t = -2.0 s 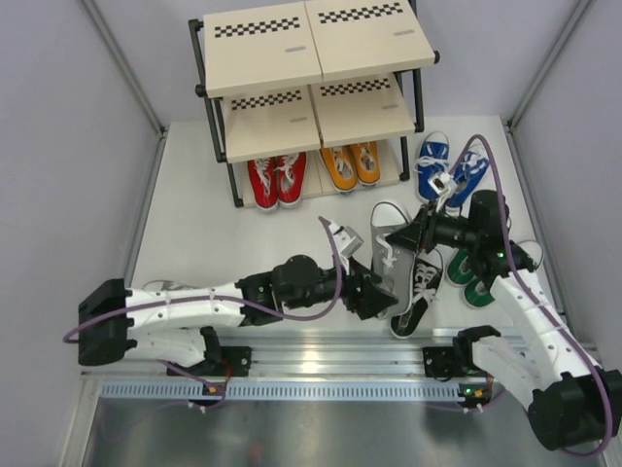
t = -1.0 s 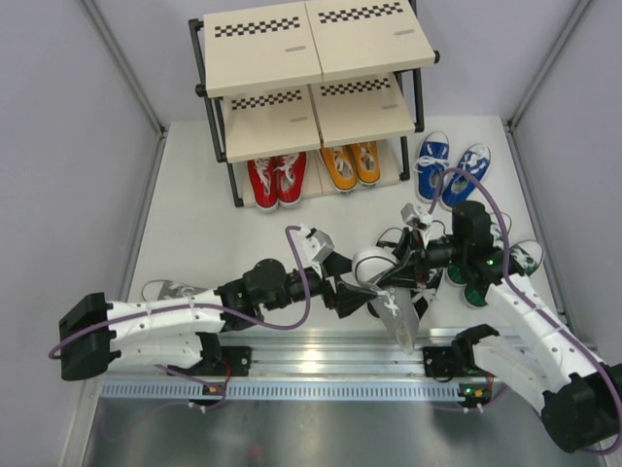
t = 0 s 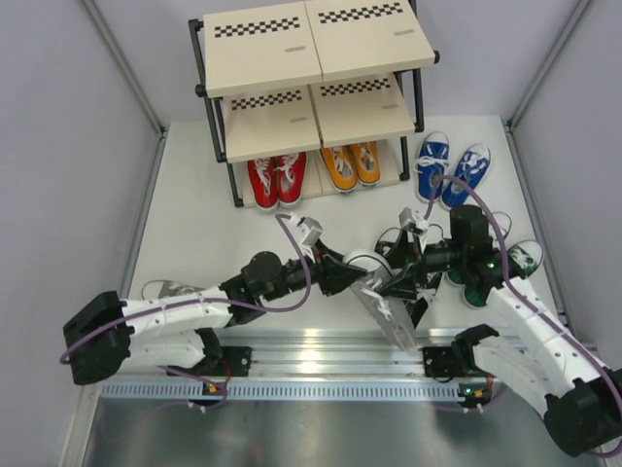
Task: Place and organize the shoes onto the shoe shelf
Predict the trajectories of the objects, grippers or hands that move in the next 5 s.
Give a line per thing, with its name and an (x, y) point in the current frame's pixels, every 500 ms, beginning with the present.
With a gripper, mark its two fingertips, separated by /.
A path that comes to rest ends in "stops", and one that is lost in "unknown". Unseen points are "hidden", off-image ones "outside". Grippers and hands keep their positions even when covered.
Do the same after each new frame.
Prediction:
grey sneaker: (383, 297) (356, 289) (350, 283) (346, 277) (343, 271) (343, 266) (350, 243) (354, 174) (367, 135) (381, 109) (381, 107)
robot's left gripper: (361, 263)/(366, 269) (321, 267)/(326, 267) (309, 257)/(312, 255) (306, 258)/(310, 255) (306, 258)/(310, 256) (301, 254)/(305, 251) (283, 250)/(297, 246) (230, 243)/(257, 248) (216, 250)/(243, 257) stops
robot's right gripper: (376, 292)/(374, 269) (385, 286)/(390, 249) (386, 291)/(387, 270) (381, 281)/(380, 257) (374, 279)/(374, 276) (374, 254)/(374, 253) (379, 221)/(379, 220) (380, 152)/(381, 151) (394, 105)/(395, 104) (406, 96)/(407, 97) (402, 98)/(403, 98)

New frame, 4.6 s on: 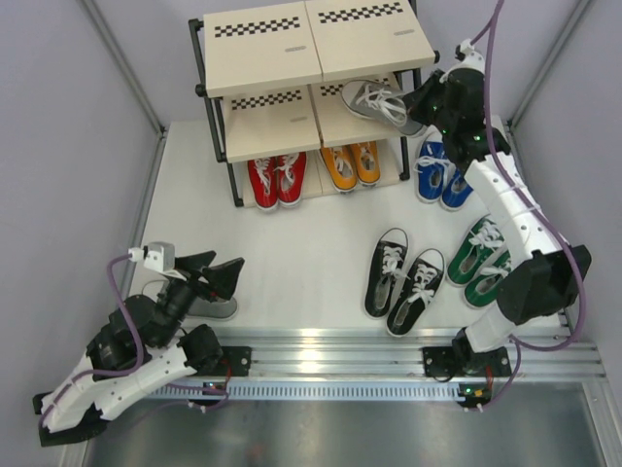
robot's right gripper: (406, 97)/(406, 97) (402, 98)/(402, 98) (398, 82)/(408, 91) (391, 107)/(424, 95) (387, 135)/(411, 110) (386, 129)/(404, 111) (390, 115)/(397, 110) (391, 113)/(397, 111) (403, 105)/(409, 105) (392, 109)/(398, 108) (385, 108)/(405, 105)

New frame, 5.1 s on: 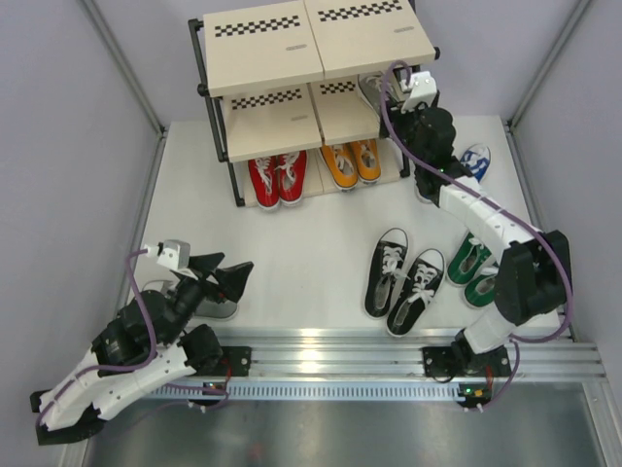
grey sneaker: (190, 300) (190, 300) (190, 300) (190, 300) (190, 300) (190, 300) (190, 300) (190, 300) (199, 291) (237, 280) (274, 265)
robot's left gripper: (223, 253)/(251, 262) (224, 253)/(251, 262) (225, 254)/(252, 263) (225, 254)/(252, 263) (225, 254)/(252, 263) (231, 255)/(258, 258) (229, 286)/(249, 263) (205, 296)/(220, 269) (215, 283)/(215, 283) (263, 264)/(263, 264) (279, 272)/(279, 272)
robot's right gripper: (380, 111)/(409, 104) (402, 125)/(419, 107) (401, 154)/(401, 153) (396, 146)/(396, 145) (391, 141)/(392, 139) (385, 187)/(389, 176) (380, 250)/(383, 235) (381, 250)/(385, 233) (382, 250)/(386, 233) (380, 251)/(383, 235) (341, 248)/(350, 232)

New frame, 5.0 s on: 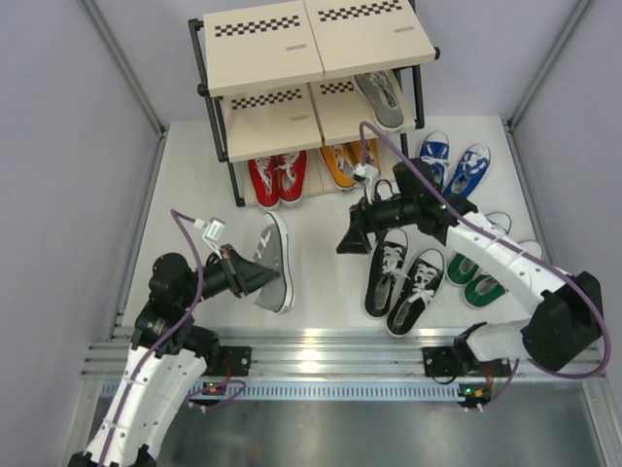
grey sneaker: (275, 264) (321, 282) (343, 269) (344, 260) (348, 256) (356, 271) (365, 286) (372, 299) (356, 294) (342, 289) (337, 288)
robot's left gripper: (279, 271)/(279, 271) (328, 287)/(328, 287) (352, 281)/(352, 281) (358, 274)/(358, 274) (359, 271)/(364, 276) (312, 260)/(326, 282) (328, 269)/(344, 292) (340, 275)/(343, 279) (311, 278)/(315, 278) (296, 280)/(300, 278) (294, 280)/(298, 277)
robot's right gripper: (337, 249)/(348, 233) (319, 238)/(338, 231) (342, 220)/(365, 216) (342, 229)/(360, 230) (347, 229)/(351, 228) (360, 257)/(360, 250) (354, 281)/(351, 273) (352, 286)/(349, 279) (378, 298)/(368, 254) (386, 309)/(375, 286) (386, 302)/(377, 283)

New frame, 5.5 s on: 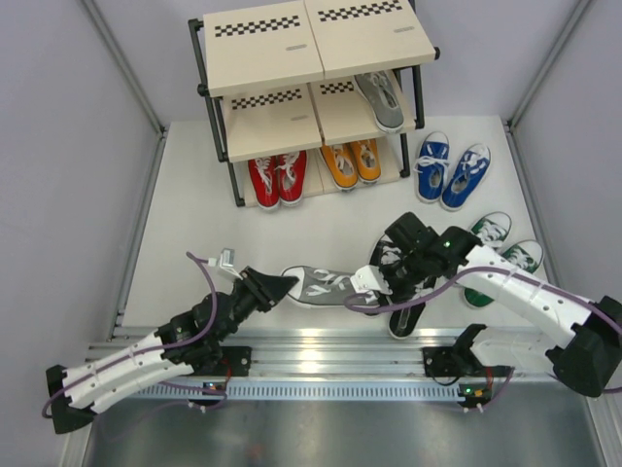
grey sneaker: (335, 287) (333, 281) (335, 267) (339, 219) (339, 151) (336, 118) (341, 108) (347, 102) stops
robot's left gripper: (292, 280)/(296, 277) (290, 275)/(294, 273) (286, 260)/(300, 256) (257, 250)/(281, 250) (231, 250)/(257, 258) (233, 256)/(258, 268) stops
robot's right gripper: (380, 304)/(374, 293) (375, 296)/(374, 295) (377, 288)/(377, 287) (381, 248)/(381, 247) (363, 176)/(363, 175) (349, 136)/(350, 135) (358, 124)/(358, 122) (357, 120)/(359, 117) (353, 115)/(358, 106) (350, 114)/(355, 104) (360, 116)/(366, 106)

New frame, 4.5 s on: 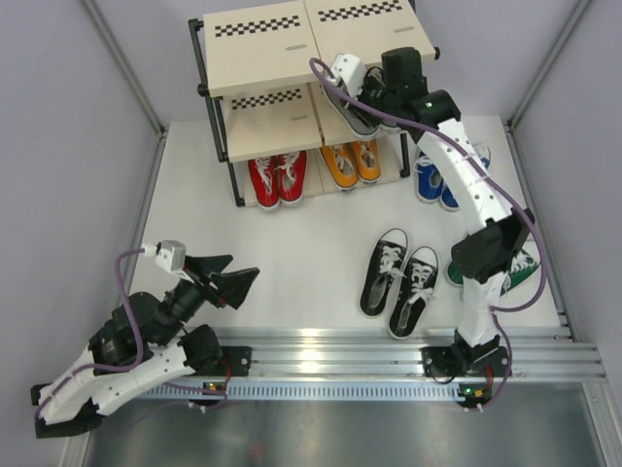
black sneaker: (384, 272) (384, 272) (384, 272) (384, 272) (384, 272) (384, 272) (384, 272) (384, 272) (384, 272) (385, 272) (348, 235)
robot's left gripper: (232, 256)/(257, 268) (232, 256)/(257, 268) (232, 256)/(257, 268) (232, 256)/(257, 268) (232, 256)/(257, 269) (232, 256)/(257, 269) (276, 268)/(303, 280) (336, 273)/(360, 287) (359, 274)/(379, 285) (373, 280)/(373, 280) (339, 252)/(339, 252)
robot's right gripper: (350, 114)/(355, 105) (358, 115)/(364, 105) (373, 127)/(378, 119) (366, 128)/(371, 121) (363, 129)/(367, 122) (367, 133)/(373, 124) (399, 218)/(412, 194) (417, 234)/(433, 211) stops

